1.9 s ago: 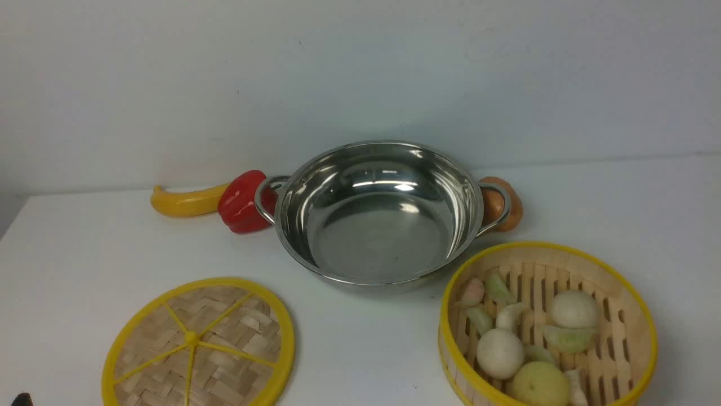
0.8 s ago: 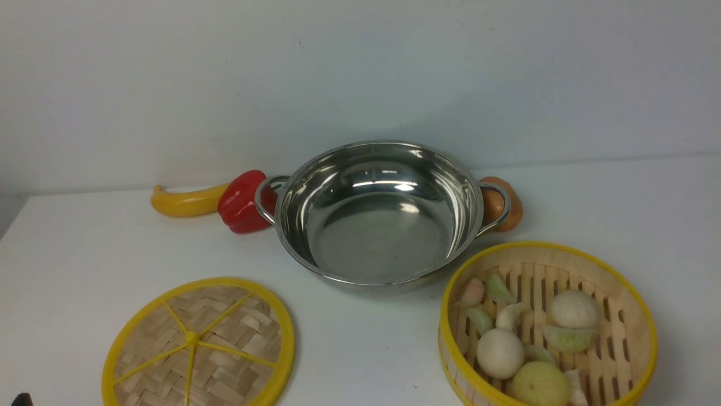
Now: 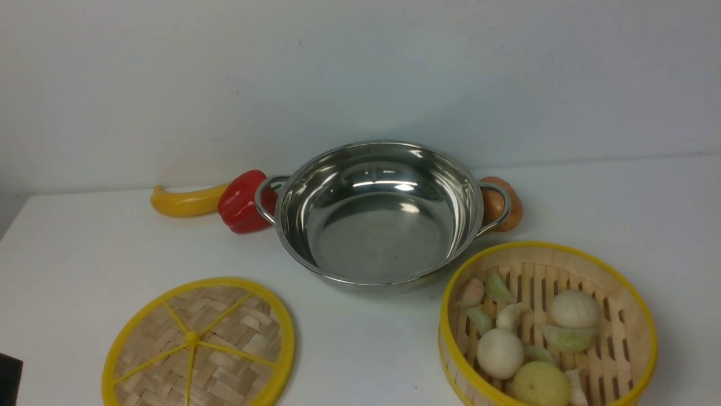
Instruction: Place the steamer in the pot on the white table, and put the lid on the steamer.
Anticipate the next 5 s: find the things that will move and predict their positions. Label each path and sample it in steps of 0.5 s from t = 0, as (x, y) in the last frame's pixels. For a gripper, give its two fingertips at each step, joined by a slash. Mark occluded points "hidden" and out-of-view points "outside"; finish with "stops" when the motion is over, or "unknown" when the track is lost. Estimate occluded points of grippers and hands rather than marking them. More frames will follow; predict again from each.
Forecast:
yellow-rimmed bamboo steamer: (548, 333) (548, 333) (551, 335) (557, 338) (577, 343) (541, 294) (415, 188) (394, 201) (384, 208) stops
robot's left gripper: outside/(1, 357) outside (25, 339)/(58, 337) (72, 329)/(101, 328) (73, 328)/(102, 327) (73, 329)/(102, 328) (79, 329)/(107, 327) (87, 330)/(115, 328) (89, 324)/(116, 322) (90, 318)/(118, 316) (133, 317)/(158, 316)
robot's right gripper: outside outside (699, 303)/outside (639, 336)/(662, 339) (658, 348)/(665, 349) (691, 285)/(699, 284) (483, 148)/(489, 148) (462, 177)/(468, 176) (450, 193)/(456, 192) (432, 186)/(457, 183) outside

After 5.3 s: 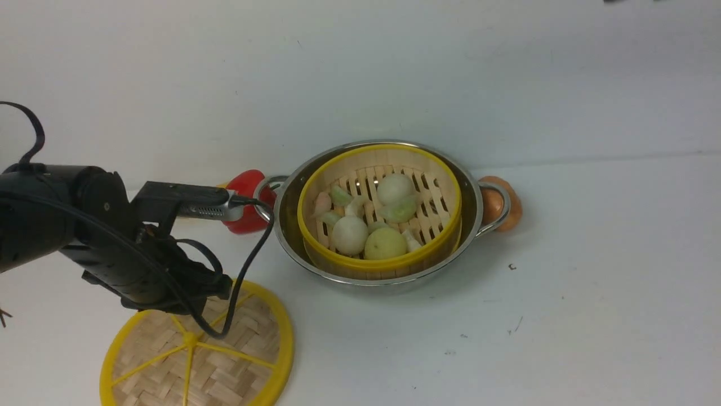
yellow-rimmed woven lid: (198, 351) (197, 323) (194, 270) (190, 218) (284, 197) (377, 177) (388, 173) (347, 173) (361, 185) (375, 197) (380, 201)
robot's left gripper: (186, 290)/(208, 292) (182, 305)/(205, 306) (193, 326)/(210, 327) (181, 189)/(194, 192) (357, 116)/(367, 118) (374, 143)/(383, 146) (384, 138)/(394, 140) (347, 134)/(358, 137) (360, 170)/(369, 173) (373, 162)/(382, 166) (379, 166)/(388, 169)
robot's right gripper: outside (662, 204)/(700, 197) (643, 227)/(676, 222) (662, 259)/(695, 251) (657, 270)/(689, 262) (657, 270)/(689, 262) (657, 268)/(689, 260) (654, 260)/(686, 253) (649, 260)/(681, 252) stops

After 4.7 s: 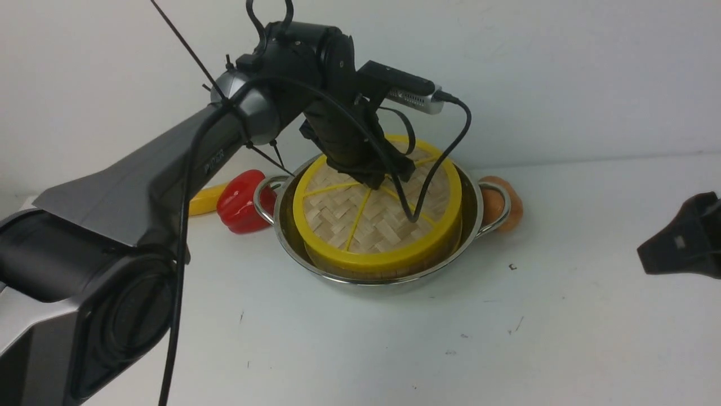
robot's left gripper: (375, 167)/(385, 170) (383, 163)/(392, 167) (387, 160)/(396, 164) (390, 163)/(399, 168) (388, 161)/(397, 166) (387, 160)/(396, 164) (385, 159)/(394, 163) (386, 158)/(395, 163) (382, 159)/(395, 165) (351, 94)/(387, 113) (220, 25)/(220, 25)
robot's right gripper: (649, 260)/(680, 252) (649, 260)/(680, 253) (649, 261)/(680, 253) (649, 261)/(680, 253) (649, 261)/(680, 253) (649, 259)/(680, 251) (648, 256)/(679, 249) (648, 256)/(679, 249) (648, 256)/(679, 249) (648, 256)/(679, 248) (691, 226)/(719, 216)

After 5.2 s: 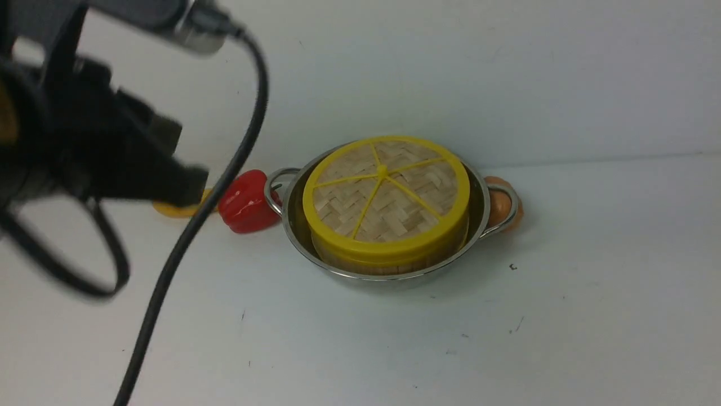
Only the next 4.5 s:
robot's left gripper: (178, 111)/(178, 111) (81, 237)/(85, 238) outside outside outside stops

